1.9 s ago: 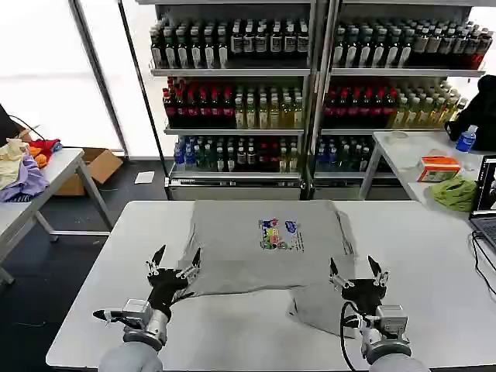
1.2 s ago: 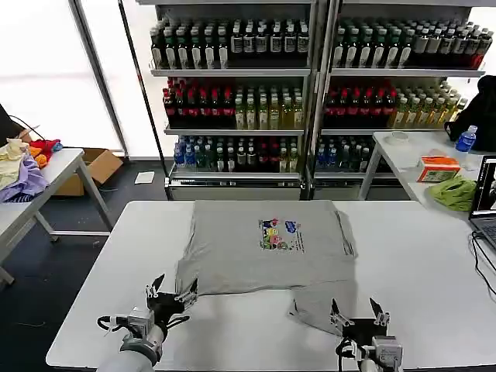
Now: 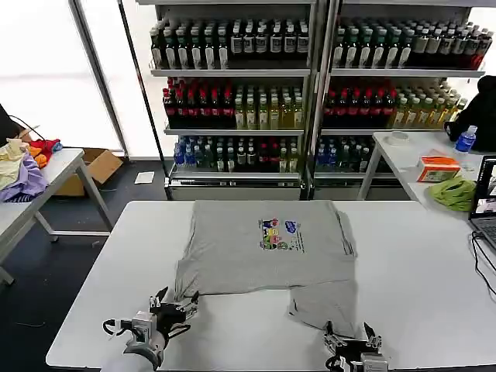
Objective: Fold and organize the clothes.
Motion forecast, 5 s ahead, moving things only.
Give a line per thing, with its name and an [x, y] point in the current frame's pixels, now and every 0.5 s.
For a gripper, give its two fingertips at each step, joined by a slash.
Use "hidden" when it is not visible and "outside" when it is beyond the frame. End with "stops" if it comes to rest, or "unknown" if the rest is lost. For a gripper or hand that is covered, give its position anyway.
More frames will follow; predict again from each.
gray printed T-shirt: [271, 248] [271, 249] [270, 250] [270, 246] [269, 241] [269, 233] [268, 228] stops
robot's left gripper: [182, 287]/[186, 288] [185, 294]/[186, 294] [188, 297]/[188, 297] [194, 278]/[194, 278] [192, 252]/[192, 252] [192, 231]/[192, 231] [189, 219]/[189, 219] [192, 220]/[192, 220] [182, 220]/[204, 220] [177, 223]/[199, 223] [176, 231]/[199, 233]
robot's right gripper: [332, 322]/[360, 322] [341, 327]/[341, 327] [342, 322]/[342, 322] [340, 286]/[340, 286] [340, 254]/[340, 254] [333, 232]/[333, 232] [325, 210]/[325, 210] [321, 206]/[321, 206] [304, 209]/[327, 208] [311, 209]/[335, 210] [326, 229]/[351, 230]

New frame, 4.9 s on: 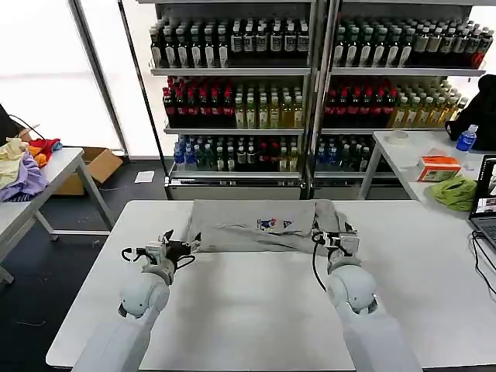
gray printed T-shirt: [267, 226] [267, 226] [267, 226] [267, 226] [265, 228] [268, 235] [271, 246] [273, 271] [272, 282] stops
robot's left gripper: [177, 229]/[200, 230] [176, 237]/[199, 239] [176, 238]/[199, 240] [188, 244]/[189, 244] [189, 252]/[189, 252] [184, 255]/[184, 255] [184, 266]/[184, 266] [179, 293]/[179, 293] [161, 315]/[188, 320] [156, 318]/[186, 321] [148, 275]/[179, 278]
robot's right gripper: [322, 225]/[347, 225] [335, 242]/[360, 243] [336, 246]/[361, 246] [345, 251]/[345, 251] [343, 261]/[343, 261] [349, 262]/[349, 262] [362, 273]/[362, 273] [370, 310]/[370, 310] [357, 318]/[389, 321] [364, 313]/[398, 317] [367, 268]/[400, 272]

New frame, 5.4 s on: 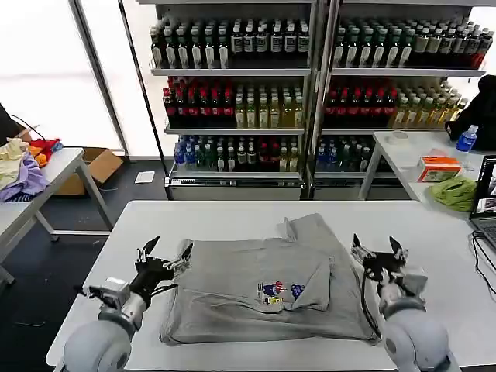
robot's left gripper: [161, 239]/[189, 245] [179, 218]/[202, 222] [176, 222]/[198, 225] [173, 227]/[195, 230] [172, 236]/[194, 239] [173, 240]/[192, 243] [184, 245]/[184, 245] [187, 248]/[187, 248] [188, 242]/[188, 242] [184, 229]/[184, 229] [181, 236]/[181, 236]
robot's right gripper: [353, 225]/[382, 226] [325, 192]/[349, 193] [318, 193]/[340, 193] [310, 201]/[331, 200] [309, 208]/[330, 208] [306, 216]/[327, 215] [318, 222]/[318, 222] [317, 228]/[317, 228] [318, 220]/[318, 220] [325, 208]/[325, 208] [326, 222]/[326, 222]

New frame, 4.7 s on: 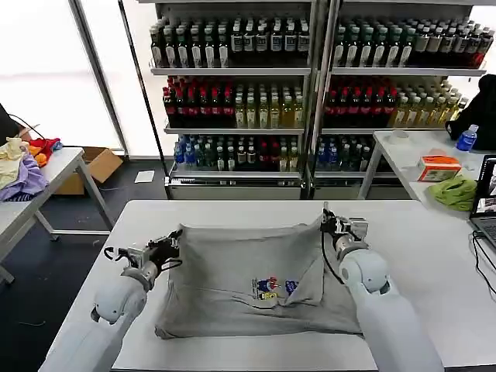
gray printed T-shirt: [262, 281] [262, 291] [263, 297] [264, 300] [264, 302] [264, 302] [264, 302] [264, 302] [264, 302] [264, 302] [219, 294]
robot's left gripper: [182, 230]/[182, 230] [182, 243]/[182, 243] [183, 259]/[183, 259] [183, 272]/[183, 272] [183, 281]/[183, 281] [169, 276]/[194, 285] [160, 271]/[186, 278] [162, 279]/[189, 282] [180, 290]/[180, 290] [180, 291]/[180, 291] [144, 270]/[144, 270]
robot's right gripper: [325, 210]/[325, 210] [328, 232]/[328, 232] [338, 259]/[338, 259] [342, 278]/[342, 278] [347, 285]/[347, 285] [336, 289]/[363, 288] [344, 277]/[373, 276] [346, 267]/[376, 266] [344, 263]/[375, 262] [347, 257]/[378, 257] [347, 253]/[377, 253]

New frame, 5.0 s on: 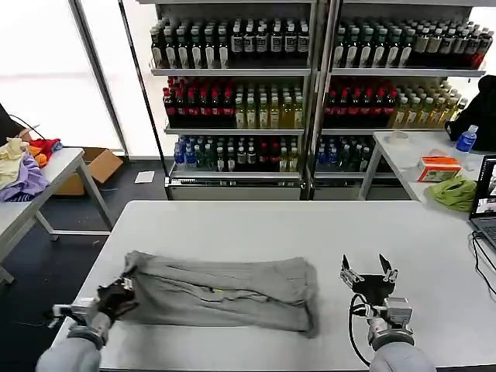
gray printed T-shirt: [219, 294] [151, 280] [178, 284] [192, 288] stops
robot's left gripper: [144, 270]/[144, 270] [71, 240]/[71, 240] [129, 255]/[129, 255] [178, 263]/[178, 263] [207, 265]/[207, 265] [221, 263]/[221, 263] [214, 262]/[239, 267] [220, 255]/[243, 254] [157, 253]/[183, 253] [144, 264]/[169, 265] [147, 270]/[171, 270]
robot's right gripper: [347, 253]/[377, 253] [348, 254]/[378, 254] [355, 258]/[386, 260] [357, 267]/[388, 269] [352, 268]/[383, 270] [349, 270]/[379, 271] [351, 271]/[382, 273] [349, 267]/[380, 268] [341, 261]/[371, 261] stops

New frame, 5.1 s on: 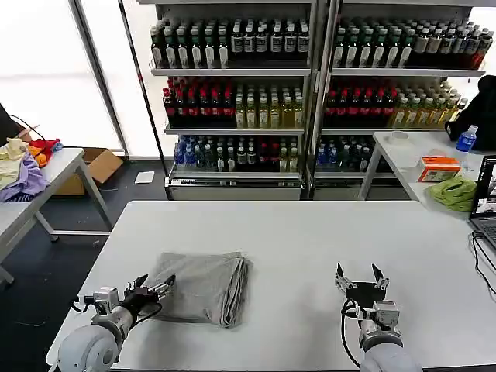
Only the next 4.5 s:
gray printed T-shirt: [196, 288] [194, 288] [193, 288] [141, 277] [109, 264] [137, 262] [205, 264] [237, 266] stops
robot's left gripper: [148, 272]/[173, 273] [165, 279]/[165, 279] [165, 278]/[165, 278] [128, 267]/[128, 267] [68, 234]/[68, 234] [123, 234]/[123, 234] [228, 246]/[228, 246] [258, 238]/[283, 242] [232, 225]/[257, 228] [177, 238]/[204, 242]
robot's right gripper: [341, 262]/[370, 262] [343, 263]/[372, 263] [346, 259]/[375, 259] [341, 254]/[370, 254] [342, 252]/[371, 253] [344, 258]/[373, 260] [346, 267]/[375, 268] [340, 266]/[368, 267] [313, 256]/[339, 259] [284, 258]/[308, 259]

